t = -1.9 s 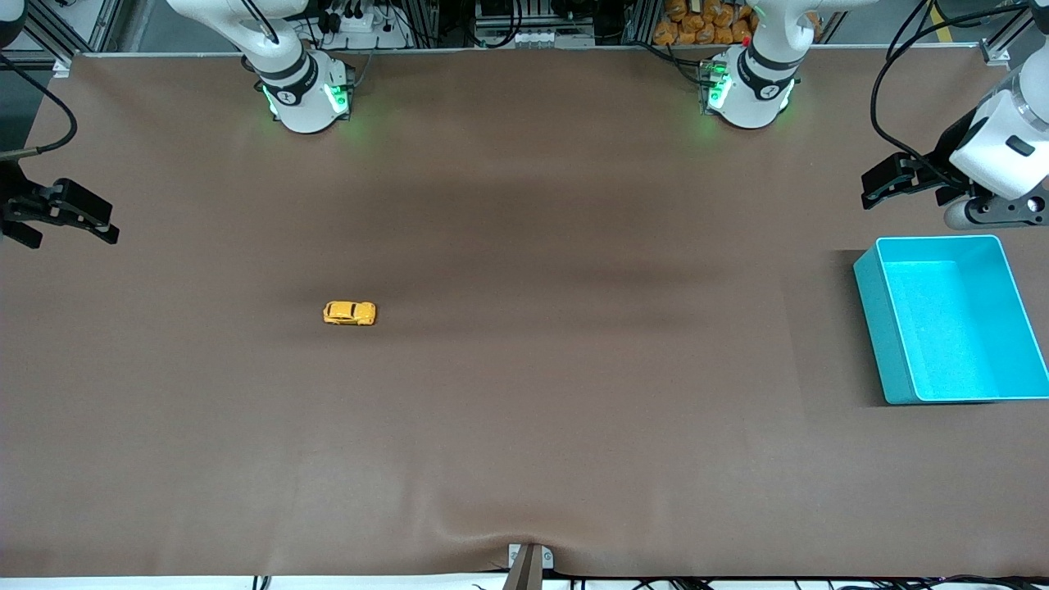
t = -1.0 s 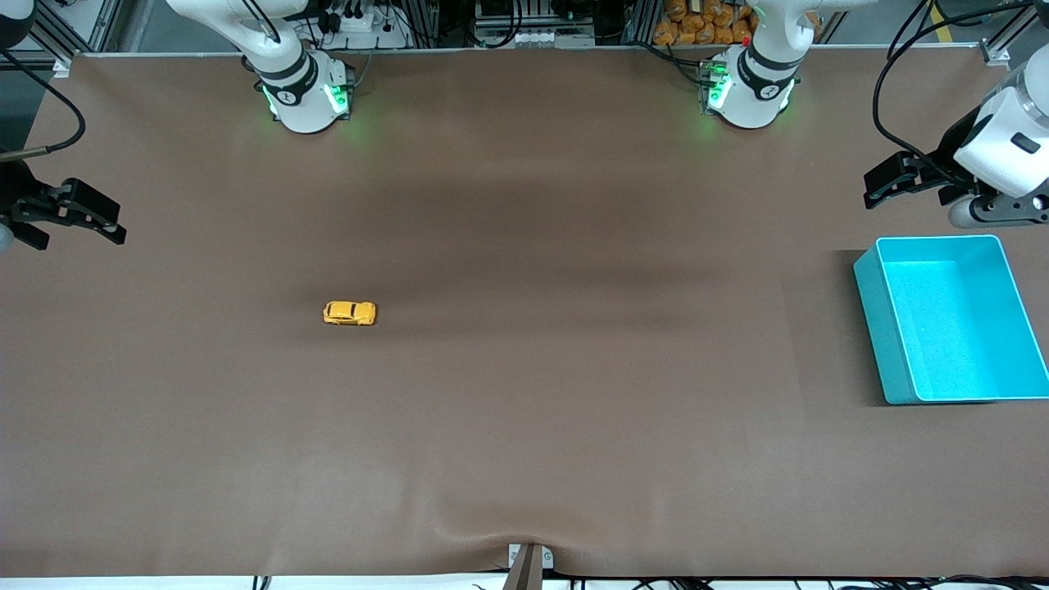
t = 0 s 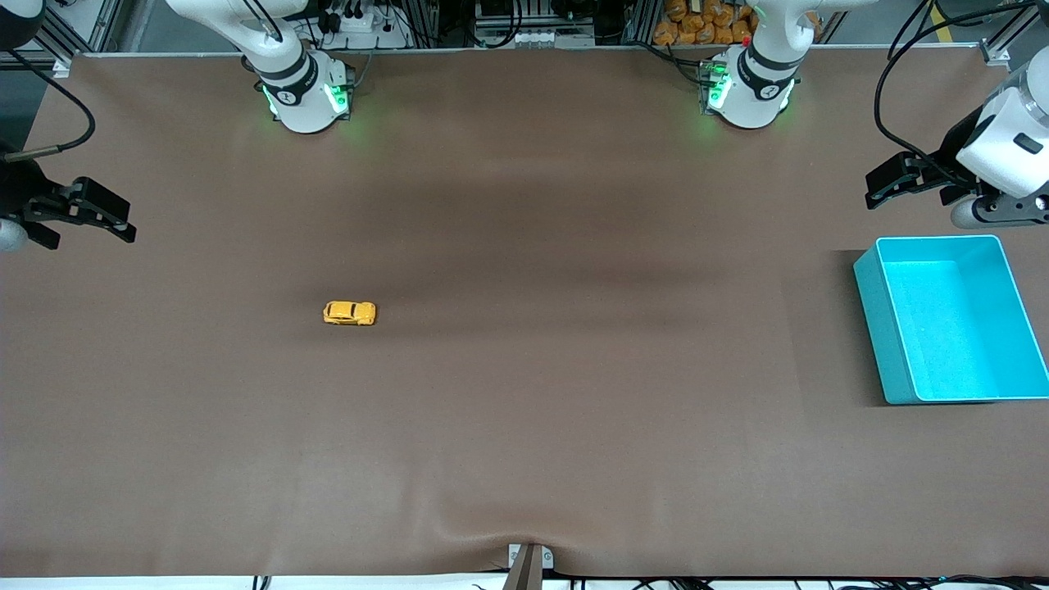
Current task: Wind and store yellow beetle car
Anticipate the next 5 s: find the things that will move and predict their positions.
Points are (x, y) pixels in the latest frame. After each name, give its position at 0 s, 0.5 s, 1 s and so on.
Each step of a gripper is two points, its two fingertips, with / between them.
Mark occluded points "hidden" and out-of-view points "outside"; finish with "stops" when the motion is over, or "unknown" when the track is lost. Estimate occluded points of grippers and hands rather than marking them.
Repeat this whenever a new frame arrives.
robot's right gripper: (60, 242)/(131, 236) (65, 242)/(135, 236) (70, 242)/(140, 236) (78, 242)/(148, 235) (75, 247)/(145, 240) (73, 248)/(143, 240) (73, 248)/(143, 240) (73, 248)/(143, 240) (72, 248)/(143, 240) (103, 264)/(168, 256) (198, 291)/(249, 266)

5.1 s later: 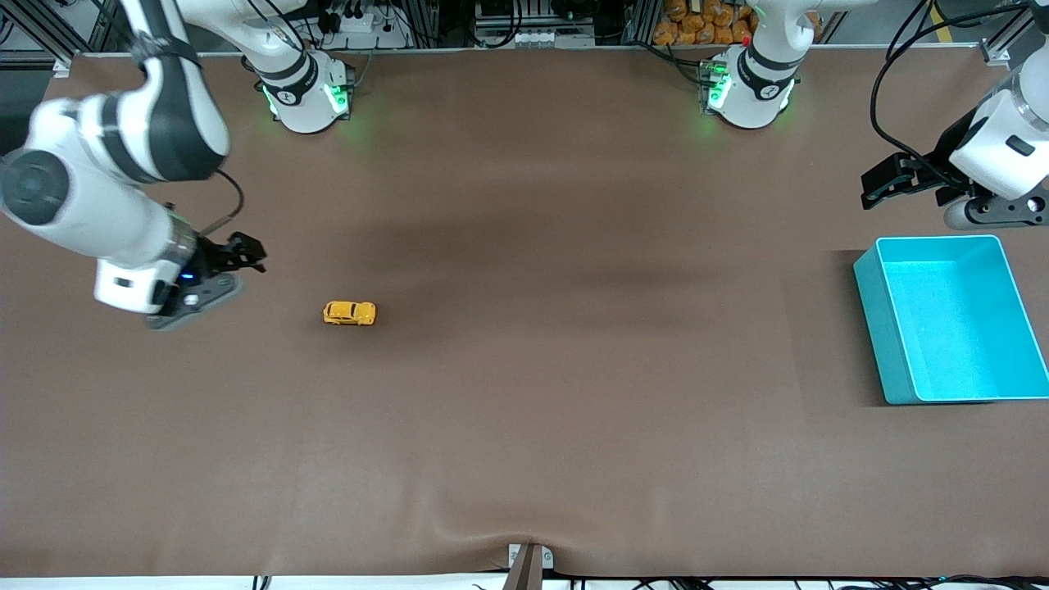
yellow toy beetle car: (349, 313) (349, 313) (349, 313) (349, 313) (349, 313) hidden hidden hidden (333, 311) (310, 311) (291, 310)
robot's right gripper: (207, 294)/(257, 268) (263, 307)/(294, 269) (307, 314)/(324, 272) (325, 325)/(335, 284) (348, 321)/(354, 286) (347, 322)/(353, 293) (347, 319)/(350, 300) (341, 319)/(345, 300) (329, 319)/(334, 301) (304, 319)/(310, 300) (279, 318)/(284, 300)

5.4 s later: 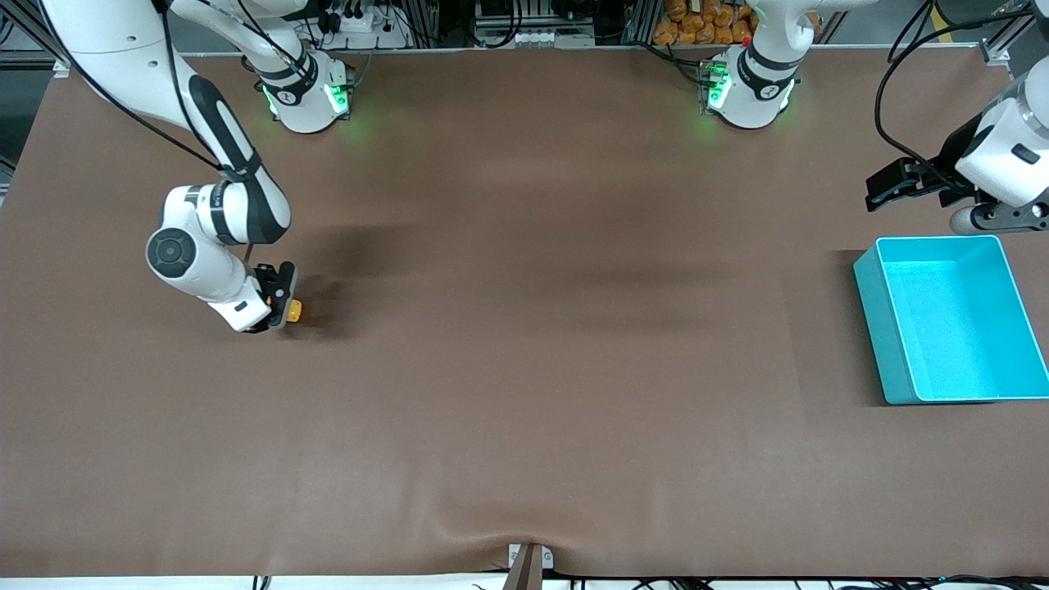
yellow toy beetle car: (277, 310) (263, 310) (346, 313) (589, 311) (802, 309) (821, 307) (833, 305) stops
robot's left gripper: (872, 205)/(938, 201) (873, 206)/(939, 200) (871, 205)/(937, 200) (870, 206)/(935, 201) (857, 236)/(911, 210) (843, 269)/(871, 224) (826, 293)/(836, 243) (825, 300)/(827, 253) (843, 311)/(838, 267) (841, 318)/(832, 277) (829, 323)/(820, 284)
robot's right gripper: (273, 318)/(278, 300) (251, 325)/(258, 300) (232, 333)/(243, 292) (183, 332)/(199, 287) (128, 331)/(155, 281) (75, 309)/(123, 264) (21, 296)/(87, 260) outside/(55, 262) outside/(59, 243) outside/(52, 246) outside/(31, 256)

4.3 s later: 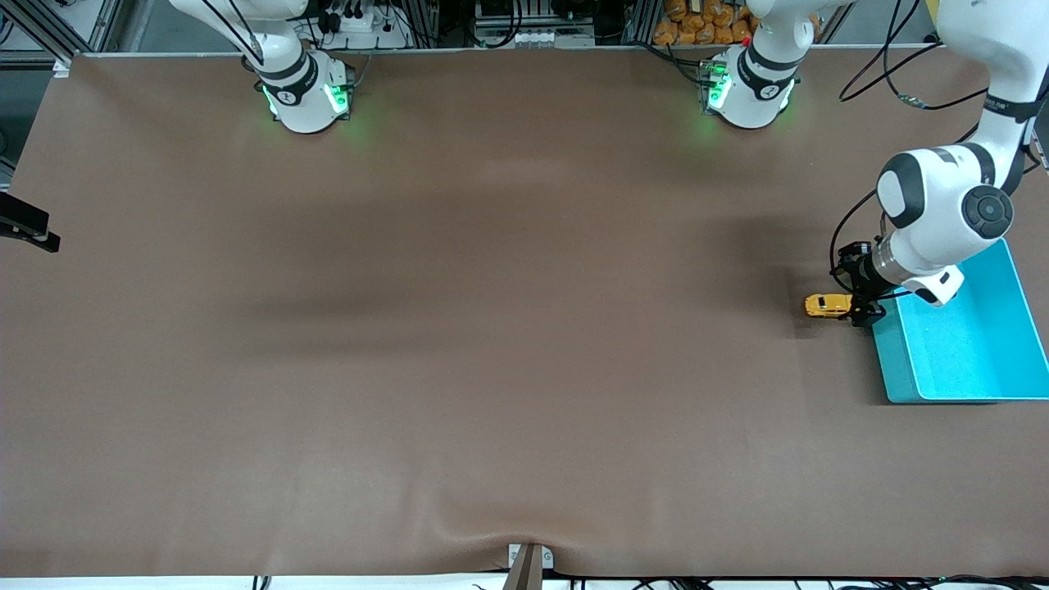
yellow toy beetle car: (833, 305) (833, 307) (834, 309) (831, 313) (838, 312) (875, 310) (923, 309) (971, 307) (982, 314) (975, 325) (956, 326)
robot's left gripper: (842, 316)/(833, 275) (831, 321)/(822, 282) (833, 323)/(824, 295) (837, 327)/(829, 307) (831, 324)/(826, 301) (868, 322)/(867, 298) (928, 319)/(932, 295) (962, 318)/(972, 299) (970, 314)/(989, 306) (959, 323)/(981, 321) (942, 324)/(964, 322)
robot's right gripper: outside/(55, 245) outside/(44, 251) outside/(24, 252) outside/(35, 240) outside/(40, 237) outside/(45, 236) outside/(41, 236) stops

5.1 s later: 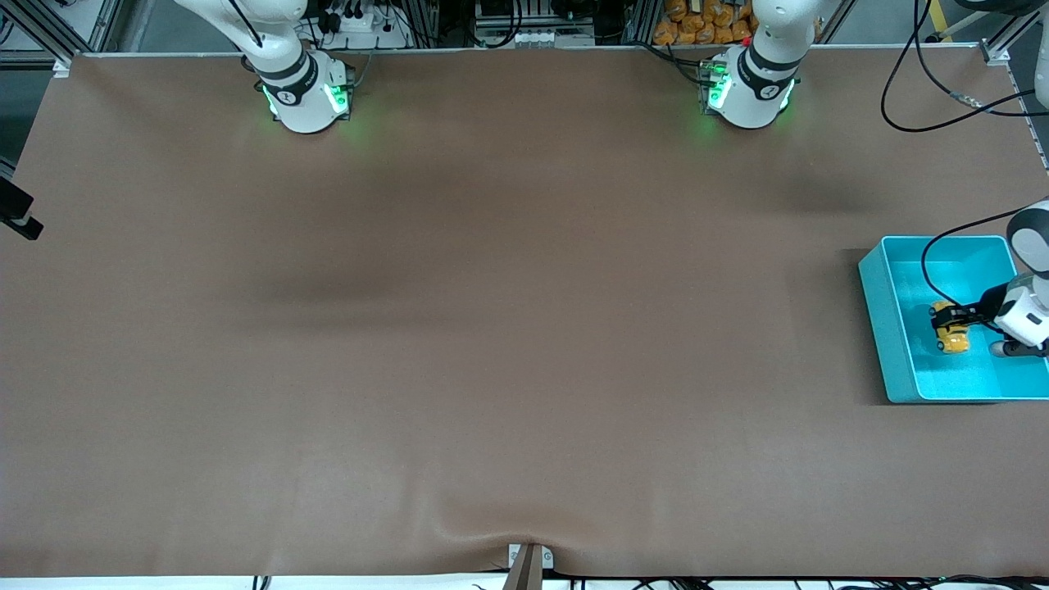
robot's left gripper: (936, 325)/(957, 323) (926, 326)/(956, 324) (958, 331)/(1007, 330) (977, 323)/(1032, 322) (957, 300)/(1016, 297) (911, 266)/(974, 265) (883, 221)/(953, 221) (866, 191)/(937, 195) (872, 187)/(943, 190) (893, 180)/(965, 183) (894, 179)/(966, 183)
robot's right gripper: outside/(36, 234) outside/(36, 234) outside/(36, 234) outside/(37, 234) outside/(55, 224) (5, 214)/(79, 215) stops

